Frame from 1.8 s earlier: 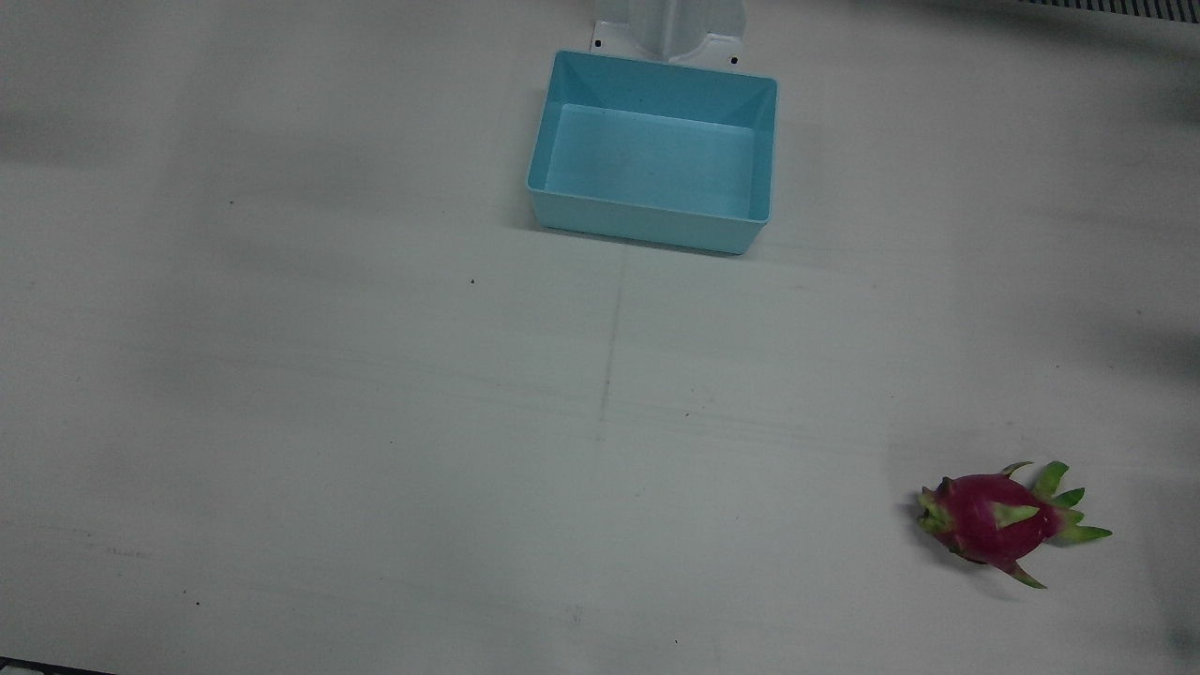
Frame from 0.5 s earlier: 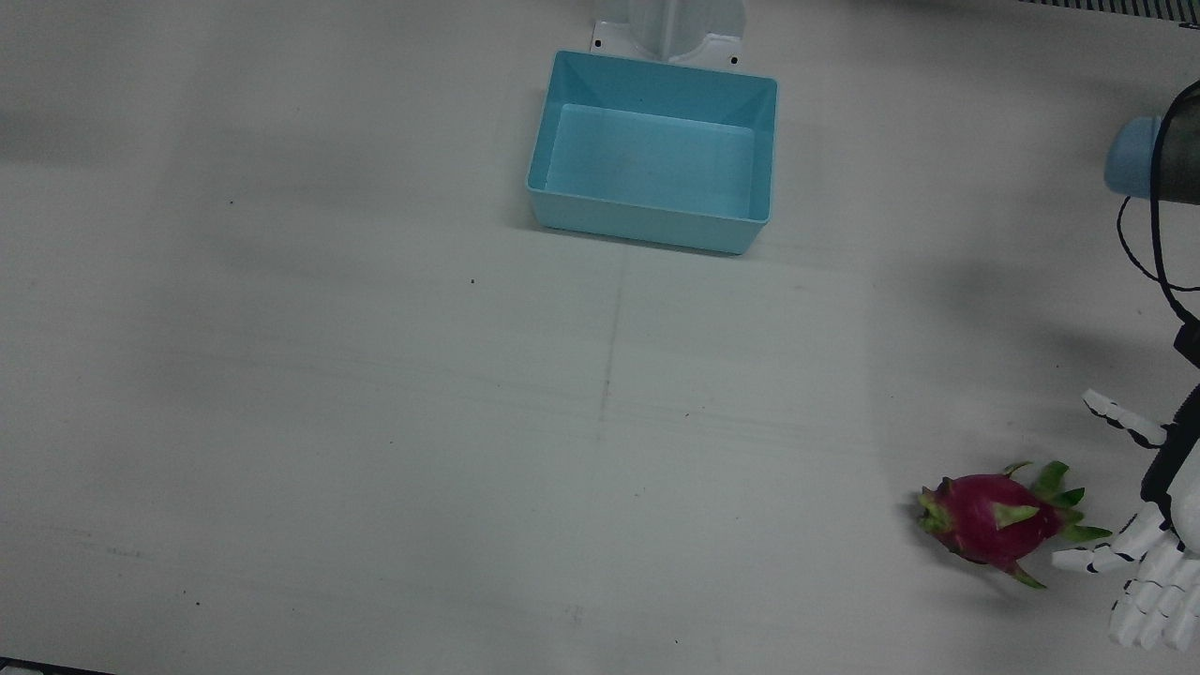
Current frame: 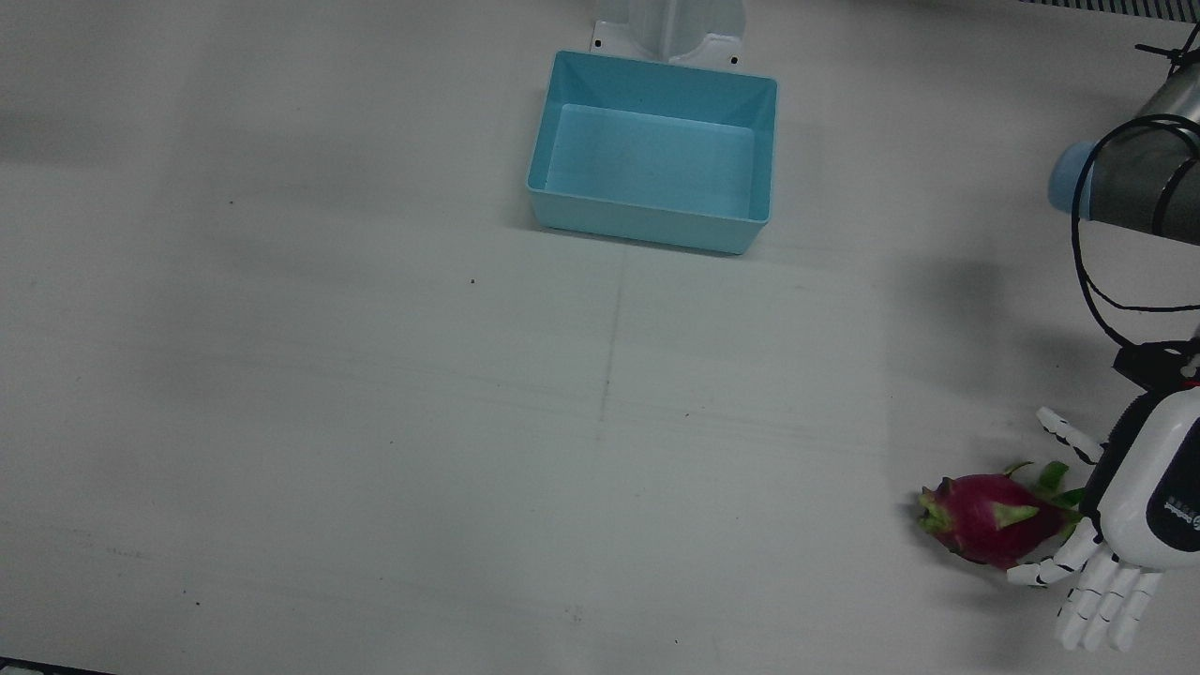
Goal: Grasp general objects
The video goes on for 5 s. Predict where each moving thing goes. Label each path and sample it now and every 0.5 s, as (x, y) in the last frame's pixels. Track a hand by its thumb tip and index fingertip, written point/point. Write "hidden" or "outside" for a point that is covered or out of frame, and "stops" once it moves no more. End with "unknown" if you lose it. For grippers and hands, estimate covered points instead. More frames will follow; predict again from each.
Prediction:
pink dragon fruit: (999, 519) (999, 519) (999, 519) (999, 519) (997, 517) (985, 508) (977, 501) (978, 498) (967, 483) (917, 432) (864, 375)
white five-fingered robot hand: (1041, 412)/(1009, 576) (1026, 419)/(994, 577) (1017, 425)/(988, 582) (1008, 432)/(983, 587) (1000, 436)/(976, 584) (994, 433)/(966, 555) (991, 436)/(960, 534) (995, 450)/(961, 528) (986, 450)/(947, 511) (938, 403)/(885, 457) (886, 349)/(820, 398)

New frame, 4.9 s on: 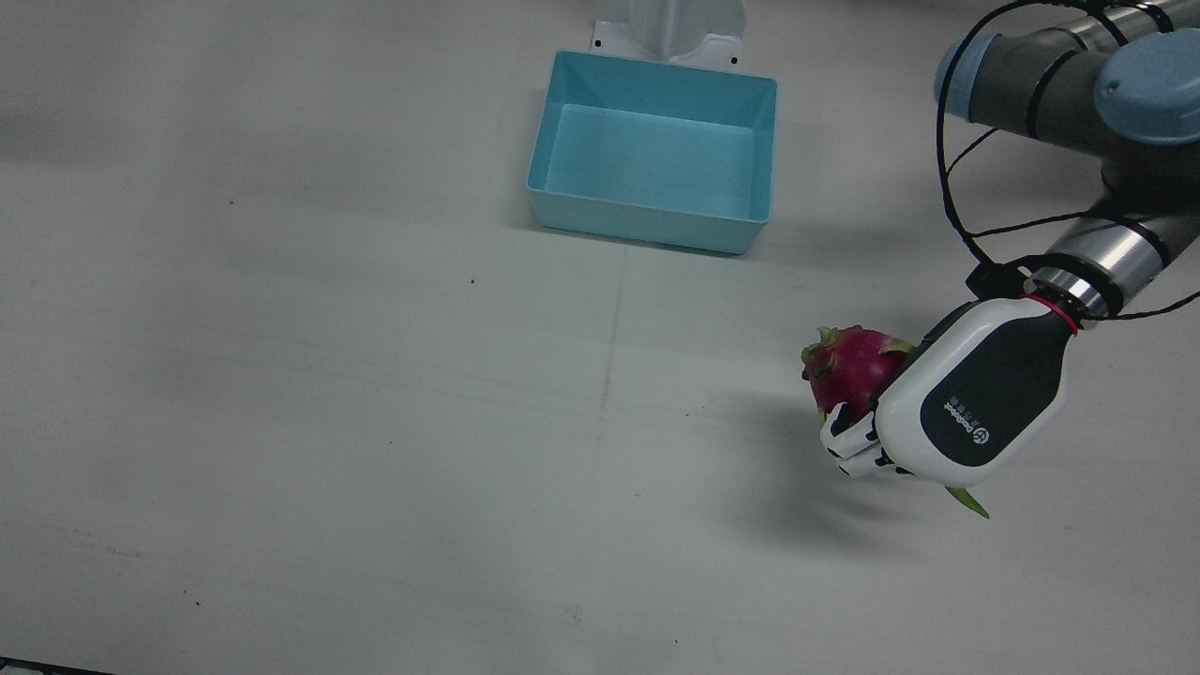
pink dragon fruit: (874, 386) (792, 288) (710, 191) (665, 122) (671, 96) (655, 112) (638, 129) stops
white five-fingered robot hand: (896, 362)/(831, 411) (809, 256)/(741, 303) (722, 150)/(651, 196) (673, 78)/(600, 121) (677, 53)/(604, 92) (663, 55)/(593, 90) (648, 57)/(583, 89) (698, 129)/(621, 163) (782, 238)/(684, 277) outside outside

